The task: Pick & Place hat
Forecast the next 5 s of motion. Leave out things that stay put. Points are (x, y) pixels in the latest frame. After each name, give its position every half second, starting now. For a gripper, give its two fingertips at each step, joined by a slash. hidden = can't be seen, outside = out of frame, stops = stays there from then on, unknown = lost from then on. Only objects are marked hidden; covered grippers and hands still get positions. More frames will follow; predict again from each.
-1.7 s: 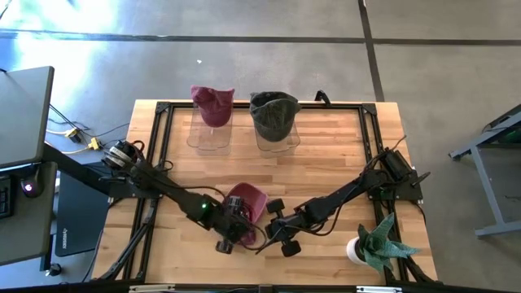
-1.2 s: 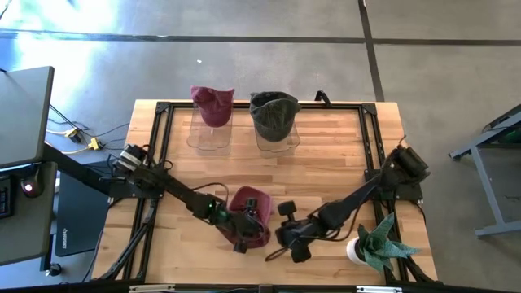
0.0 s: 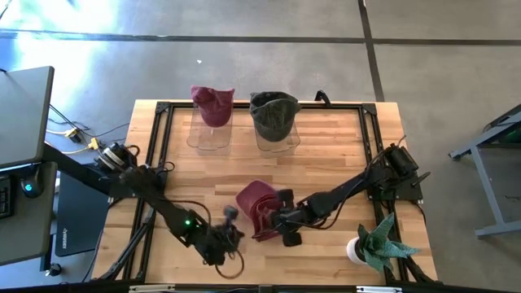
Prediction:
maroon baseball cap: (261, 210) (261, 207) (260, 204) (260, 204) (260, 202) (256, 199) (257, 200) (256, 203) (246, 204) (240, 203) (239, 200)
robot's left gripper: (244, 234)/(244, 234) (263, 241)/(256, 247) (256, 236)/(251, 240) (258, 239)/(254, 241) (255, 222)/(247, 229) (241, 210)/(236, 216) (234, 214)/(233, 214) (238, 226)/(238, 226) (213, 211)/(212, 217) (232, 232)/(229, 241) (237, 225)/(234, 233)
robot's right gripper: (275, 220)/(275, 220) (278, 222)/(278, 222) (274, 224)/(274, 224) (277, 219)/(277, 219) (279, 224)/(279, 224) (261, 215)/(261, 215) (277, 211)/(277, 211) (272, 214)/(272, 213) (282, 217)/(281, 214) stops

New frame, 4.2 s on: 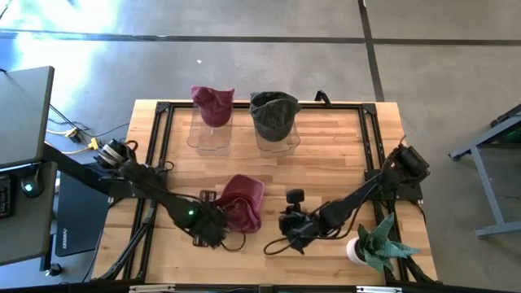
maroon baseball cap: (240, 204) (240, 201) (239, 199) (239, 197) (238, 196) (237, 195) (236, 201) (233, 217) (231, 234) (230, 193) (214, 122)
robot's left gripper: (213, 213)/(212, 222) (236, 228)/(232, 237) (235, 222)/(233, 230) (235, 227)/(232, 235) (240, 222)/(237, 230) (233, 211)/(230, 221) (229, 209)/(228, 217) (232, 212)/(232, 212) (220, 214)/(220, 214) (216, 185)/(216, 185) (203, 111)/(203, 111)

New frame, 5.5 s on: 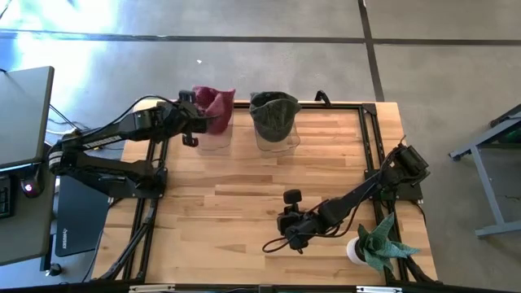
robot's left gripper: (205, 111)/(205, 111) (212, 105)/(212, 105) (207, 92)/(208, 100) (216, 116)/(219, 126) (213, 133)/(213, 135) (215, 123)/(215, 123) (214, 123)/(214, 123) (223, 153)/(223, 153) (227, 177)/(227, 178) (221, 154)/(221, 154) (195, 146)/(195, 146)
robot's right gripper: (280, 219)/(280, 215) (280, 219)/(279, 215) (280, 219)/(280, 215) (280, 219)/(280, 215) (280, 219)/(279, 215) (280, 219)/(279, 216) (278, 222)/(278, 218) (280, 213)/(280, 213) (315, 175)/(315, 175) (323, 165)/(323, 165) (322, 163)/(322, 163)

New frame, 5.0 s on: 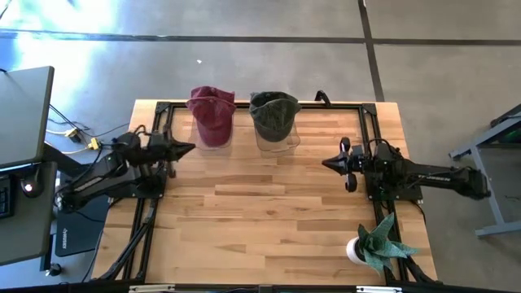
robot's left gripper: (195, 146)/(195, 146) (205, 153)/(205, 153) (206, 160)/(206, 160) (207, 162)/(207, 162) (207, 162)/(207, 162) (207, 161)/(207, 161) (207, 161)/(207, 161) (207, 161)/(207, 161) (206, 162)/(206, 162) stops
robot's right gripper: (322, 163)/(322, 163) (322, 163)/(322, 163) (322, 155)/(322, 155) (329, 154)/(329, 154) (328, 163)/(328, 163) (326, 159)/(326, 159) stops

